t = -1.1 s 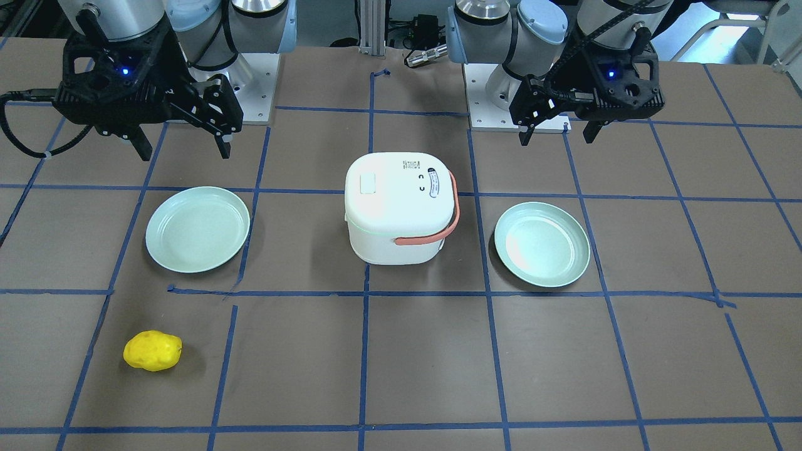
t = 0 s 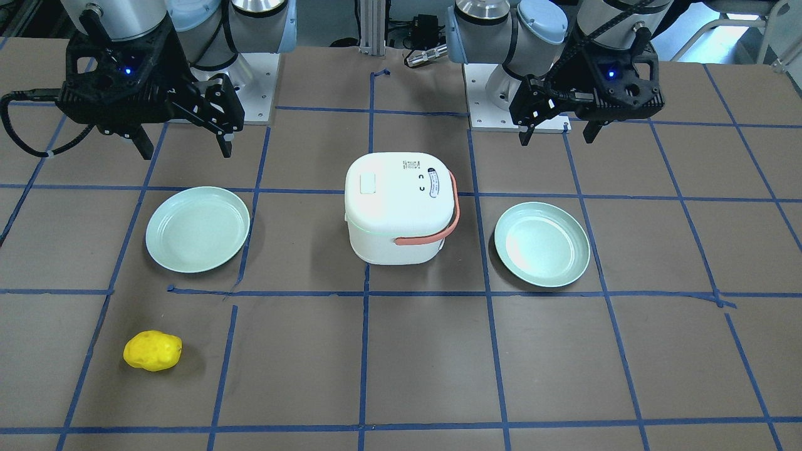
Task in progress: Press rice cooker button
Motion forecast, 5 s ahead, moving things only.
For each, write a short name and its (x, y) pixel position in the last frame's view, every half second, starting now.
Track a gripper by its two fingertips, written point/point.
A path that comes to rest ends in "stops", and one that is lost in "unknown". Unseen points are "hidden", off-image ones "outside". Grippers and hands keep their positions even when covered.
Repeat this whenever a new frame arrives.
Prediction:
white rice cooker lid: (400, 190) (400, 190) (400, 190) (400, 190) (400, 190) (400, 190) (400, 190) (400, 190) (400, 190) (412, 180) (430, 166)
robot's right gripper: (225, 155)/(152, 155) (233, 153)/(161, 155) (284, 152)/(225, 155) (322, 154)/(303, 154) (350, 157)/(348, 157) (364, 173)/(364, 173) (366, 178)/(365, 178) (366, 182)/(366, 182) (366, 185)/(366, 185) (367, 184)/(364, 184) (366, 172)/(324, 169)

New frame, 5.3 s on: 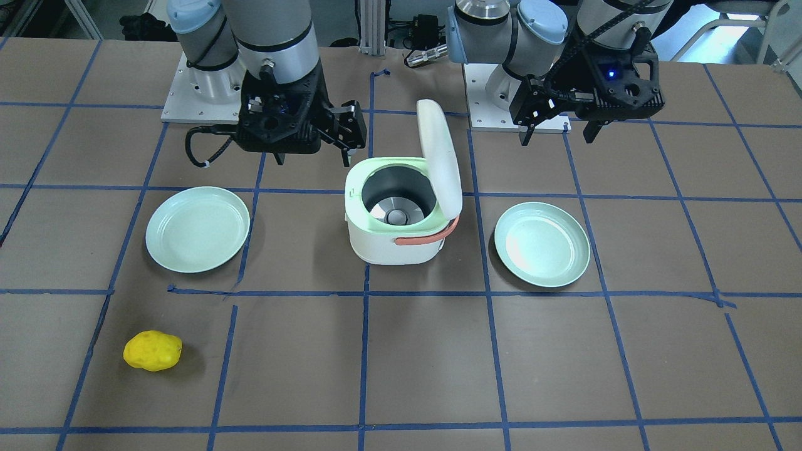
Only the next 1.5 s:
robot's right gripper: (345, 165)/(284, 162) (279, 164)/(211, 166) (246, 164)/(174, 167) (240, 161)/(167, 164)

